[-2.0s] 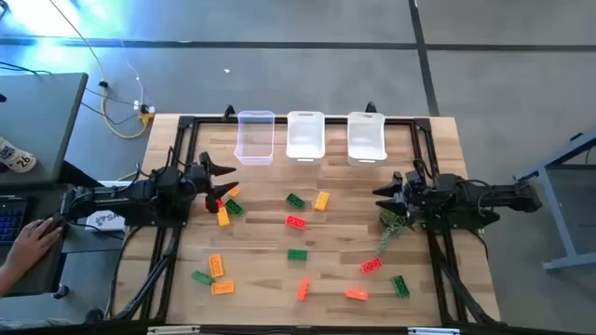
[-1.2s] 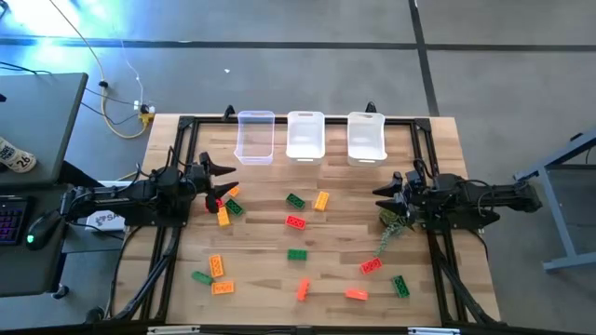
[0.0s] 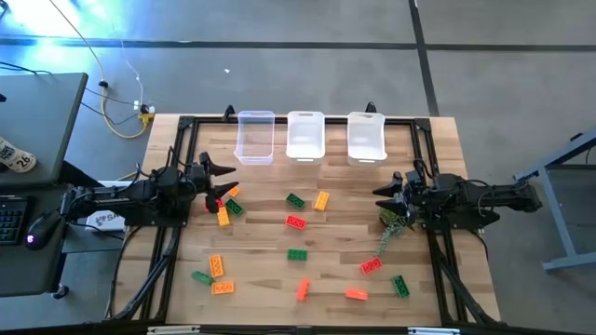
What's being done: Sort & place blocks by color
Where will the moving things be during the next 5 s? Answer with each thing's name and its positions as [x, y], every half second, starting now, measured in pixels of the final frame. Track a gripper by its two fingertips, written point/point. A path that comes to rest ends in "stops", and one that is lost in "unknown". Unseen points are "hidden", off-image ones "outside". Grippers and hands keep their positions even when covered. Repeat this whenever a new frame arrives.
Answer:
robot's left gripper: [237, 171]/[239, 183] [237, 171]/[239, 183] [237, 171]/[239, 183] [237, 171]/[239, 183] [237, 170]/[239, 182] [235, 166]/[238, 178] [224, 156]/[225, 170] [242, 163]/[243, 176] [251, 171]/[251, 184] [250, 191]/[246, 204] [246, 196]/[240, 208]

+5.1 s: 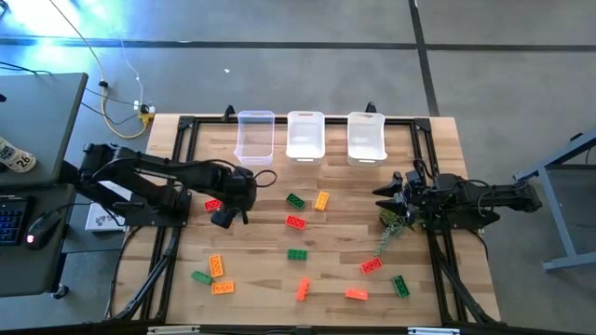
robot's left gripper: [246, 197]/[240, 209] [242, 201]/[235, 212] [240, 200]/[233, 211] [238, 201]/[232, 212] [236, 206]/[233, 210] [241, 207]/[240, 210] [262, 173]/[262, 177] [256, 143]/[258, 146] [256, 142]/[258, 145] [257, 142]/[260, 147] [259, 137]/[264, 143]
robot's right gripper: [375, 203]/[372, 193] [375, 203]/[372, 193] [375, 203]/[372, 193] [375, 202]/[372, 193] [375, 203]/[372, 193] [375, 202]/[372, 193] [375, 202]/[372, 193] [376, 200]/[372, 193] [376, 180]/[374, 179] [378, 176]/[375, 177] [385, 169]/[380, 168]

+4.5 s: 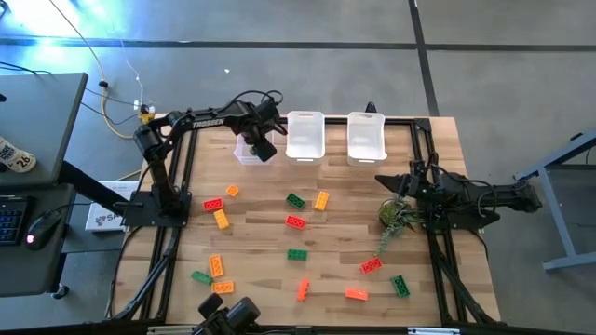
robot's left gripper: [257, 142]/[260, 147] [259, 137]/[264, 143] [268, 127]/[273, 133] [271, 130]/[276, 137] stops
robot's right gripper: [378, 176]/[375, 177] [385, 169]/[380, 168] [377, 169]/[377, 165] [362, 212]/[364, 207] [366, 243]/[368, 234] [374, 265]/[373, 253] [372, 269]/[370, 256] [374, 273]/[371, 259] [374, 271]/[372, 258] [370, 265]/[371, 259] [340, 239]/[344, 234]

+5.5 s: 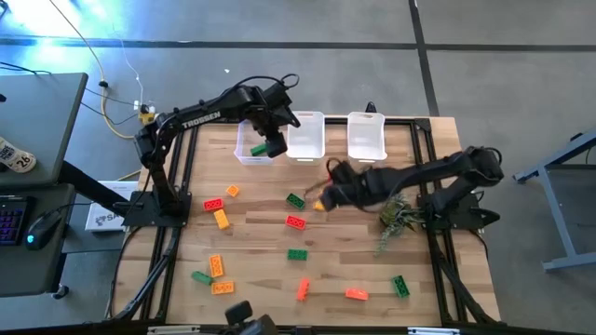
robot's left gripper: [278, 135]/[281, 143] [277, 138]/[279, 146] [276, 138]/[279, 146] [276, 139]/[280, 145] [274, 140]/[278, 147] [268, 146]/[271, 154] [253, 153]/[258, 160] [235, 165]/[242, 170] [231, 179]/[239, 183] [231, 178]/[238, 182] [231, 182]/[241, 188]
robot's right gripper: [335, 182]/[340, 179] [354, 145]/[359, 142] [367, 137]/[372, 133] [365, 148]/[370, 144] [366, 148]/[371, 141] [366, 149]/[372, 142] [366, 141]/[372, 134] stops

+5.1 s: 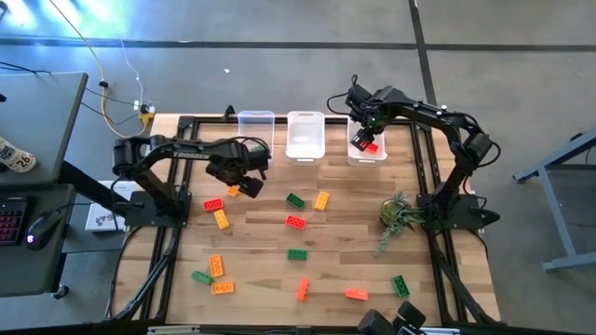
small yellow brick: [233, 191] [233, 191] [236, 187] [255, 171] [273, 155] [289, 142] [293, 143] [299, 151] [303, 155] stops
robot's left gripper: [230, 182]/[241, 188] [228, 187]/[239, 193] [227, 189]/[236, 195] [233, 189]/[237, 193] [262, 164]/[266, 168] [291, 139]/[294, 143] [293, 145]/[297, 148] [294, 145]/[299, 151] [293, 144]/[298, 152] [267, 155]/[272, 164] [251, 175]/[256, 184]
robot's right gripper: [366, 139]/[373, 132] [366, 139]/[373, 132] [365, 138]/[372, 131] [367, 142]/[374, 135] [357, 149]/[365, 145] [347, 147]/[355, 144] [336, 156]/[345, 152] [331, 167]/[339, 164] [314, 182]/[321, 177] [300, 189]/[306, 181] [297, 197]/[301, 187]

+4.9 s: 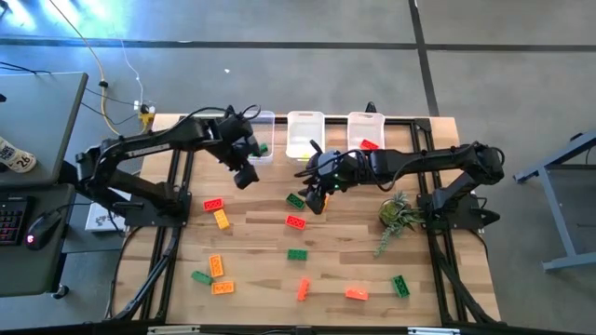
red brick: [295, 222] [295, 222] [295, 222] [295, 222] [295, 222] hidden [297, 208] [297, 179] hidden hidden hidden
robot's left gripper: [253, 171]/[258, 181] [245, 191]/[249, 201] [242, 201]/[247, 212] [243, 199]/[248, 209] [243, 195]/[249, 206] [242, 188]/[248, 200] [237, 171]/[244, 182] [234, 157]/[241, 168] [233, 153]/[240, 164] [232, 156]/[242, 163] [230, 159]/[242, 161]
robot's right gripper: [298, 194]/[303, 185] [296, 205]/[299, 192] [293, 220]/[296, 205] [294, 228]/[297, 213] [297, 231]/[300, 217] [298, 228]/[301, 221] [297, 218]/[300, 213] [296, 182]/[300, 177] [325, 151]/[330, 147] [353, 136]/[357, 132] [364, 139]/[368, 135]

